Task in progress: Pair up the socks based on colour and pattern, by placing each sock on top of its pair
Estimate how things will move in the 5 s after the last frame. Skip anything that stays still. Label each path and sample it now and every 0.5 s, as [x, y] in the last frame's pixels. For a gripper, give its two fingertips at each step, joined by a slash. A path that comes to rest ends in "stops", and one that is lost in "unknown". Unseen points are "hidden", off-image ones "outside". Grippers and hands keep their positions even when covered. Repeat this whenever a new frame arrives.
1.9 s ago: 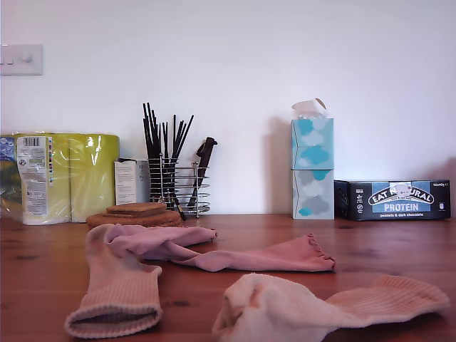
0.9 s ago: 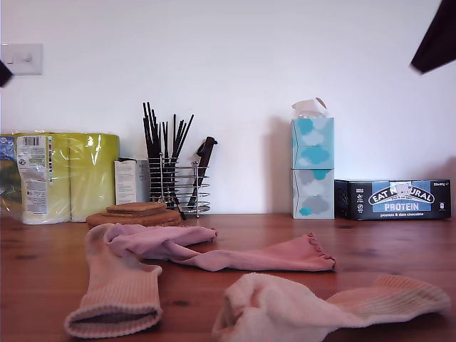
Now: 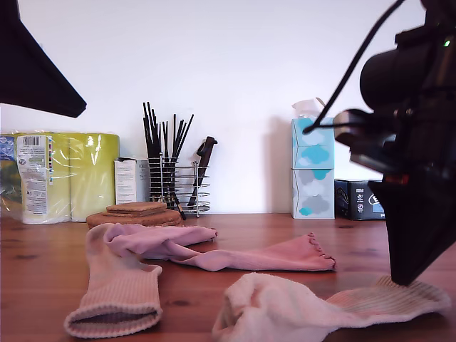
beige ribbed sock: [318, 307] [322, 302] [321, 293] [321, 286] stops
beige ribbed sock: [117, 287] [117, 287] [117, 287] [117, 287] [117, 287] [117, 287] [119, 286] [133, 254] [166, 219] [199, 185] [218, 169]
pink frilled sock: [155, 239] [154, 239] [152, 239] [151, 239] [151, 239] [151, 239] [151, 239] [152, 241] [154, 246] [156, 252] [157, 254]
left gripper: [78, 114]/[84, 107] [81, 113]/[86, 106] [84, 113]/[89, 106] [88, 131]/[93, 124] [94, 220]/[99, 214] [100, 300]/[104, 281] [105, 326]/[109, 312] [128, 252]/[133, 248] [150, 172]/[157, 166] [171, 92]/[181, 84] [179, 60]/[191, 50]
right gripper: [395, 281]/[403, 284] [375, 285]/[382, 289] [325, 264]/[331, 267] [284, 219]/[289, 222] [281, 76]/[286, 80] outside outside outside outside [224, 48]/[236, 53] [223, 48]/[234, 50]

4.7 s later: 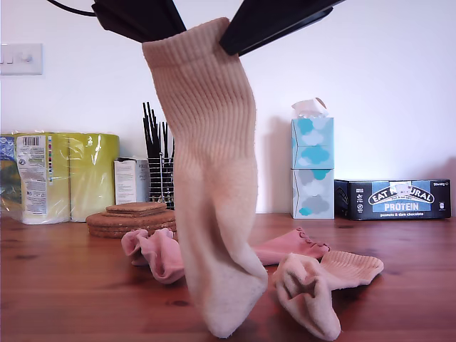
beige ribbed sock: [321, 286] [321, 286] [321, 286] [321, 286] [316, 289] [312, 293] [316, 291] stops
beige ribbed sock: [212, 171] [222, 167] [237, 158] [285, 122] [290, 161] [296, 209] [331, 242] [337, 259] [343, 264] stops
left gripper: [180, 60]/[191, 51] [178, 60]/[190, 49] [173, 60]/[184, 48] [138, 60]/[142, 56] [135, 61]/[140, 57] [130, 63]/[135, 58] [119, 67]/[125, 62] [116, 68]/[122, 63] [118, 66]/[124, 62] [129, 105]/[135, 101] [140, 199]/[148, 195]
right gripper: [224, 48]/[236, 53] [221, 48]/[233, 49] [219, 48]/[231, 46] outside outside [303, 123]/[311, 122] [316, 194]/[322, 193] [322, 205]/[336, 204] [334, 184]/[362, 181] [364, 101]/[375, 106] [423, 36]/[428, 42]

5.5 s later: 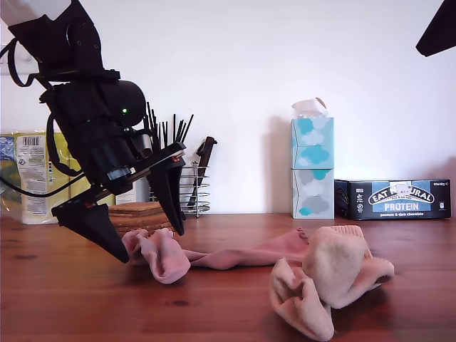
pink frilled sock: [157, 254] [162, 253] [166, 253] [159, 230] [140, 207] [134, 244] [127, 280] [124, 295] stops
left gripper: [125, 260]/[181, 233] [137, 253]/[166, 240] [146, 252]/[168, 243] [155, 210]/[164, 206] [152, 160]/[160, 157] [148, 188]/[160, 185] [144, 216]/[161, 212] [179, 211]/[186, 208] [169, 240]/[171, 234] [170, 248]/[171, 240] [170, 260]/[171, 248]
right gripper: [418, 48]/[425, 55] [414, 46]/[421, 53] [415, 48]/[422, 54] [413, 47]/[419, 54] [409, 46]/[416, 54] [407, 45]/[414, 53] [405, 45]/[412, 52] [406, 45]/[413, 53] [406, 46]/[413, 53] [403, 42]/[411, 50] [403, 41]/[410, 49]

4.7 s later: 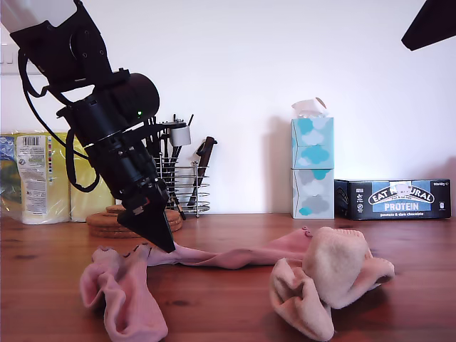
pink frilled sock: [248, 252] [248, 252] [242, 240] [205, 199] [182, 163] [150, 156] [113, 171] [107, 192] [128, 248] [138, 276] [138, 276]
left gripper: [170, 251]/[171, 242] [170, 266]/[172, 253] [175, 227]/[180, 224] [149, 168]/[154, 166] [140, 108]/[144, 107] [112, 86]/[116, 85] [66, 107]/[70, 107] [59, 146]/[63, 146] [98, 180]/[124, 170] [130, 187]/[173, 177] [138, 226]/[171, 220]
right gripper: [403, 41]/[410, 49] [403, 41]/[410, 49] [403, 41]/[410, 49] [402, 40]/[409, 48] [430, 17]/[437, 23] [450, 1]/[455, 7] outside outside outside outside outside

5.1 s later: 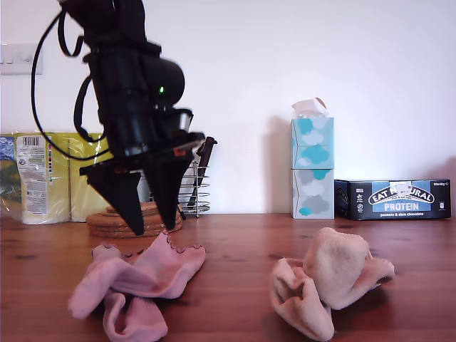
pink frilled sock: [125, 296] [125, 296] [124, 295] [122, 295] [121, 295] [121, 296] [121, 298] [119, 299] [118, 299] stops
pink frilled sock: [138, 276] [138, 276] [137, 274] [133, 274] [132, 274] [132, 277] [133, 281] [118, 263] [103, 263] [88, 281] [83, 289]
left gripper: [140, 234]/[170, 228] [142, 256]/[170, 252] [137, 261]/[165, 259] [123, 263]/[152, 261] [122, 262]/[152, 260] [131, 261]/[153, 260] [141, 261]/[147, 260] [130, 210]/[136, 209] [118, 197]/[124, 197] [86, 228]/[101, 227] [80, 242]/[99, 244]

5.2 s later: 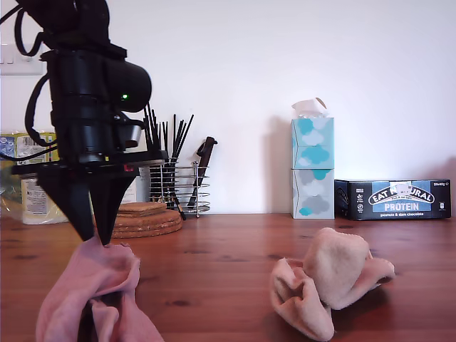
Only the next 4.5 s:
pink frilled sock: [116, 302] [116, 304] [116, 305] [116, 305] [129, 304] [160, 302] [191, 300] [196, 300] stops
pink frilled sock: [83, 289] [82, 292] [82, 292] [82, 292] [96, 291] [130, 288] [163, 285] stops
left gripper: [88, 240]/[105, 244] [88, 248]/[98, 250] [88, 212]/[110, 217] [127, 178]/[133, 177] [127, 213]/[132, 209] [152, 242]/[159, 238] [177, 271]/[186, 266] [179, 250]/[187, 246] [164, 132]/[169, 128] [83, 85]/[88, 81]

